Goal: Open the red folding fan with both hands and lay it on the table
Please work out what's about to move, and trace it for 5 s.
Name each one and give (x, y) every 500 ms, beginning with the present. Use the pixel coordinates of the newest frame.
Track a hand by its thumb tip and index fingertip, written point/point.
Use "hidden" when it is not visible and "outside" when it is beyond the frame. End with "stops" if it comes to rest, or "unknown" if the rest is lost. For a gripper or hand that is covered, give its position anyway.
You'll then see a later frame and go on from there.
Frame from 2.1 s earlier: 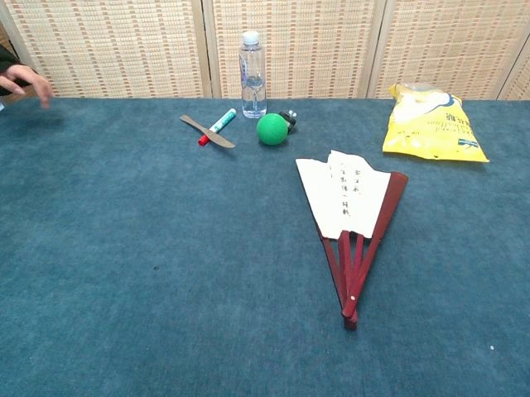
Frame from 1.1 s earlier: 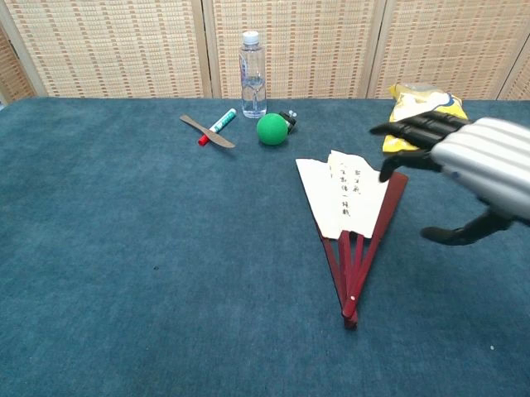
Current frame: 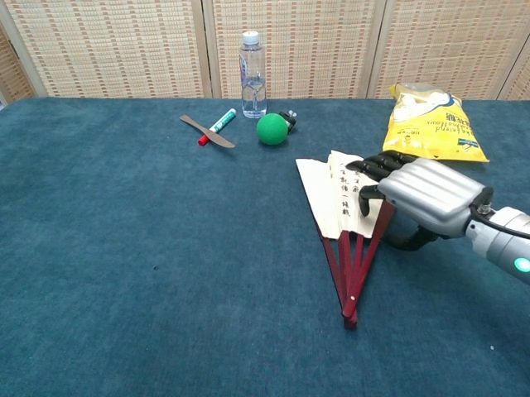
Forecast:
red folding fan: (350, 215) (348, 213) (338, 202) (316, 160) (293, 57) (262, 53) (189, 76) (178, 83) (176, 81) (178, 80) (182, 83)
left robot hand: outside outside outside outside outside (90, 161)/(120, 80) (157, 161)/(181, 99) (153, 136)/(156, 112) (153, 136)/(152, 115) (155, 139)/(156, 109) (161, 123)/(164, 86)
right robot hand: (381, 236)/(365, 214) (375, 231)/(368, 221) (365, 210)/(359, 202) (344, 152)/(342, 144) (327, 50)/(326, 35) (288, 41)/(287, 26) (225, 58)/(220, 41) (205, 67)/(202, 49) (204, 64)/(202, 47) (206, 63)/(204, 47) (196, 65)/(196, 48)

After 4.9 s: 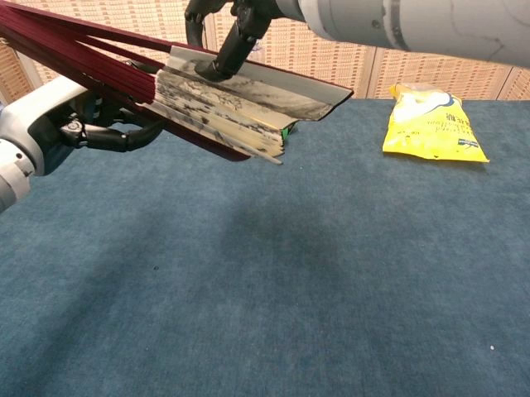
red folding fan: (181, 84) (187, 76) (210, 86) (231, 72) (255, 65) (298, 73) (203, 51) (186, 44) (188, 49) (183, 48) (171, 38)
left robot hand: (161, 124)/(166, 83) (160, 117)/(156, 98) (152, 105)/(149, 91) (121, 91)/(120, 79) (80, 65)/(87, 63) (59, 60)/(72, 50) (104, 103)/(112, 40) (121, 105)/(121, 72) (105, 84)/(95, 68) (81, 67)/(65, 50) (57, 65)/(43, 45)
right robot hand: (197, 69)/(197, 52) (193, 49)/(194, 31) (203, 46)/(204, 26) (250, 20)/(249, 4) (308, 5)/(306, 0) outside outside outside outside outside outside

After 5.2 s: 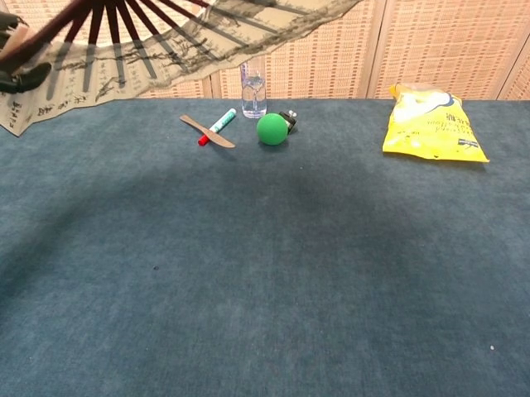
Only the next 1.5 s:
red folding fan: (166, 33) (241, 88) (317, 163) (341, 187)
left robot hand: (49, 66)/(35, 48) (37, 118)/(51, 90) (43, 160)/(64, 110) (40, 164)/(57, 103)
right robot hand: outside (411, 37)/(407, 27) (453, 163)/(448, 149) (510, 218)/(507, 197)

